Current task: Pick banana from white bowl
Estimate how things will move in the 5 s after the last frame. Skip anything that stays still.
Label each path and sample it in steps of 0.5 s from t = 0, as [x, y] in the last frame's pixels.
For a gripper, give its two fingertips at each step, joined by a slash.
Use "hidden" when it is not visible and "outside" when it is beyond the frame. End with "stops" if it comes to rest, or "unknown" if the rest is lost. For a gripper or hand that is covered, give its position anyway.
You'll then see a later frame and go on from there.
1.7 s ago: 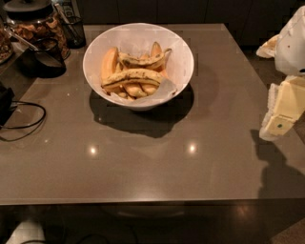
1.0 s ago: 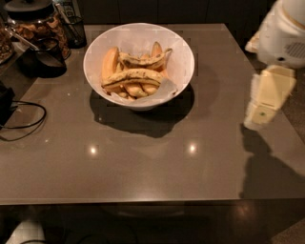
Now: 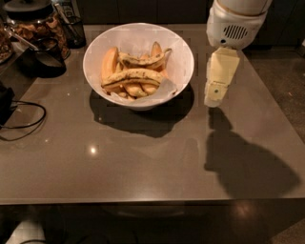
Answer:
robot gripper: [211, 104]/[210, 41] [197, 98]/[197, 41] [183, 91]/[184, 40] [178, 84]/[180, 43] [173, 84]/[175, 44] [165, 81]/[167, 42] [156, 76]/[158, 39] [150, 73]/[152, 38] [151, 77]/[154, 43] [154, 80]/[157, 47] [155, 83]/[157, 50]

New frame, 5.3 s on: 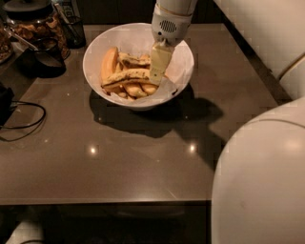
brown-spotted yellow banana: [134, 77] [134, 77] [134, 77] [134, 77] [134, 76] [137, 75] [143, 75] [141, 72] [140, 69] [138, 67] [135, 69]
robot gripper: [154, 84]/[157, 52] [154, 88]/[156, 56] [154, 91]/[156, 61] [155, 89]/[157, 66] [154, 86]/[156, 71] [156, 84]/[157, 69] [162, 81]/[162, 66] [160, 78]/[159, 62] [157, 75]/[156, 58] [154, 73]/[153, 55] [152, 72]/[151, 53]

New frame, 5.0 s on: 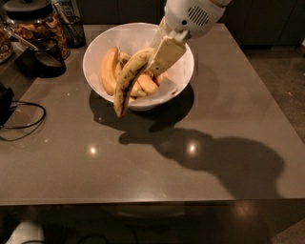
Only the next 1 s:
brown-spotted yellow banana: [135, 69] [141, 72] [148, 77]
robot gripper: [152, 72]/[151, 53] [160, 75]/[158, 56] [171, 82]/[169, 61]

